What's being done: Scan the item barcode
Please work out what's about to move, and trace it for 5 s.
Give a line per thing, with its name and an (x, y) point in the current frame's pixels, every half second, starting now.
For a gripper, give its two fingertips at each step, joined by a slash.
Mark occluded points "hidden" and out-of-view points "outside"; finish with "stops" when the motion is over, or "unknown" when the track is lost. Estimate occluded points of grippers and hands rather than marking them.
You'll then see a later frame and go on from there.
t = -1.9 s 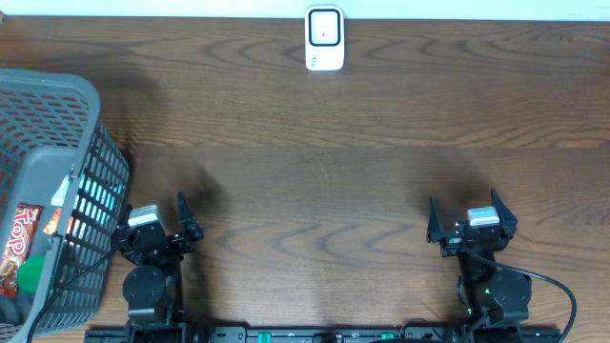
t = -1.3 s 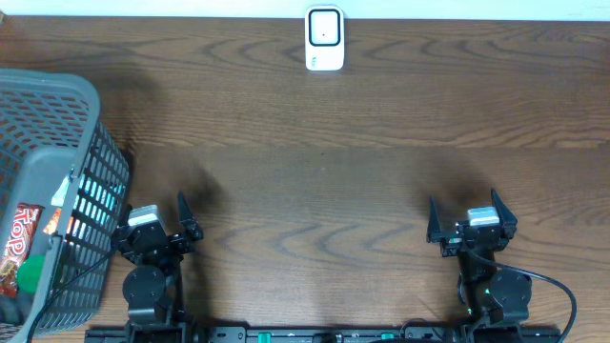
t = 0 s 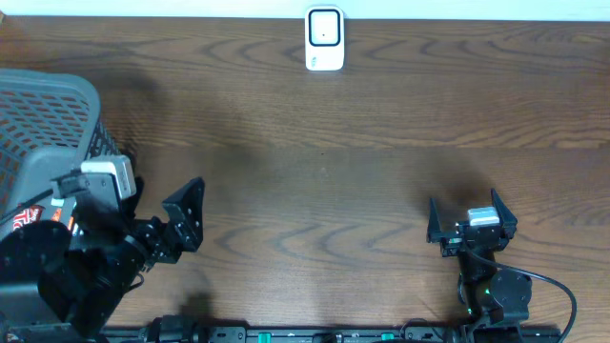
white jar with green lid: hidden hidden hidden (30, 274) (30, 274) (30, 274) (31, 271) (33, 261) (34, 252) (84, 159) (197, 144)
robot's left gripper: (144, 173)/(201, 180) (76, 140)/(145, 129) outside outside (17, 280)/(25, 230) (24, 296)/(25, 248) (36, 298)/(37, 247) (52, 290)/(54, 261) (36, 268)/(37, 235) (44, 161)/(52, 126) (196, 151)/(224, 132)

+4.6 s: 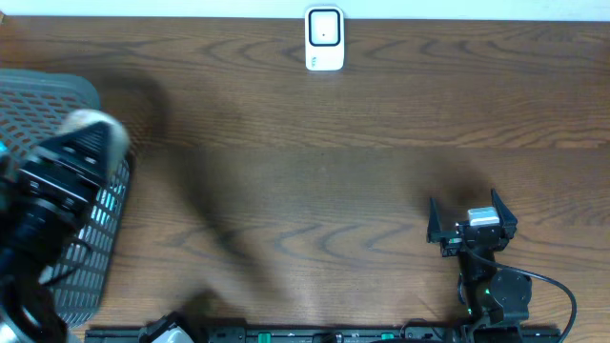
white jar with green lid: (94, 141) (221, 144) (301, 159) hidden hidden hidden (340, 165) stops
robot's left gripper: (90, 155)/(105, 128) (218, 147)/(248, 129) (304, 168)/(334, 159) (320, 190)/(338, 164) (346, 193)/(355, 158) (351, 188)/(366, 148) (312, 128)/(355, 97) (12, 174)/(38, 112) outside/(20, 169) (50, 249)/(72, 212) (56, 252)/(79, 213)

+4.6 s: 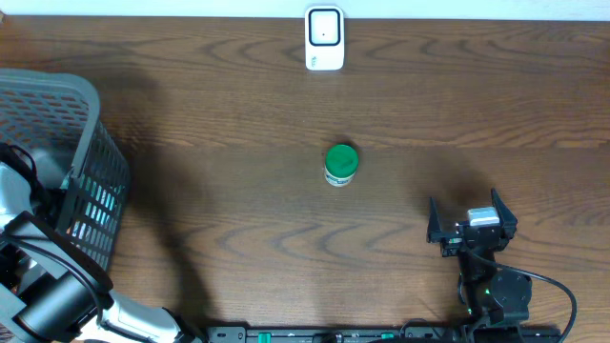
small orange packet: hidden hidden hidden hidden hidden (67, 131) (218, 142) hidden hidden hidden (302, 199)
robot's left gripper: (51, 250)/(74, 212) (56, 251)/(78, 213) (47, 259)/(67, 219) (51, 248)/(60, 224) (27, 238)/(37, 218) (3, 137)/(12, 109) (223, 136)/(245, 118) (295, 181)/(307, 158) (312, 184)/(320, 154) (229, 103)/(260, 54) outside

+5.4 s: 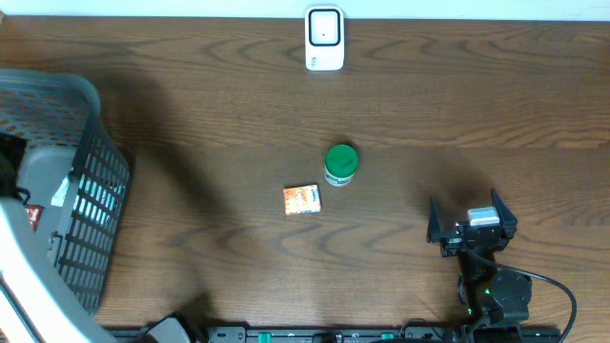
pale teal wipes pack: (82, 198) (82, 198) (68, 191) (54, 183) (40, 175) (153, 177) (267, 179) (358, 184) (361, 196) (363, 207) (367, 213)
robot's left gripper: outside (37, 207)/(67, 164) (69, 219)/(90, 179) (86, 198)/(94, 178) (47, 172)/(48, 168) (112, 147)/(114, 145) (266, 154)/(270, 154) (373, 200)/(377, 201) (356, 213)/(381, 220) (373, 181)/(384, 185) (363, 208)/(365, 208)

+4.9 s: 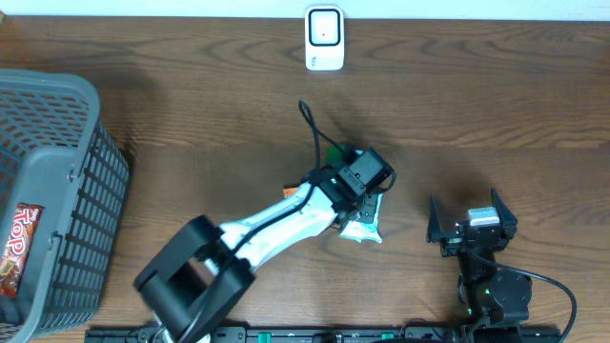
pale teal wipes pack: (363, 210) (378, 224) (379, 227) stops
robot's left gripper: (365, 202)/(367, 202) (378, 221)/(380, 221) (382, 213)/(384, 214) (390, 242)/(391, 242) (356, 183)/(386, 197) (17, 172)/(65, 131) outside outside/(7, 213) (1, 233)/(21, 197) (21, 230)/(40, 196) (17, 237)/(31, 219)

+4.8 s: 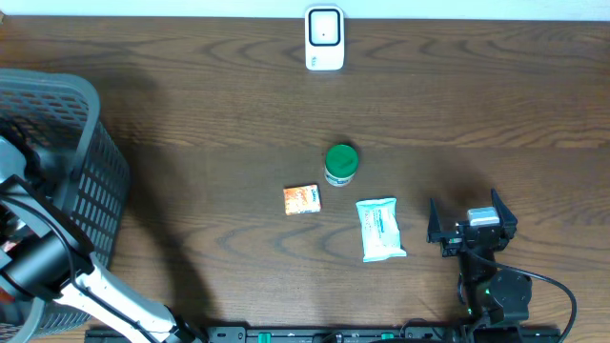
red candy bar: (14, 253) (10, 265) (7, 269) (6, 259) hidden (59, 129) (179, 130) (308, 149) (377, 176) (397, 210) (412, 204)
robot's left gripper: (13, 235)/(33, 207) (11, 249)/(32, 223) (9, 261)/(18, 245) (17, 266)/(18, 264) (3, 198)/(4, 195) (38, 137)/(39, 135) (193, 131)/(196, 130) (343, 164)/(344, 165) (369, 181)/(370, 181) (392, 211)/(392, 211) (380, 214)/(385, 214)

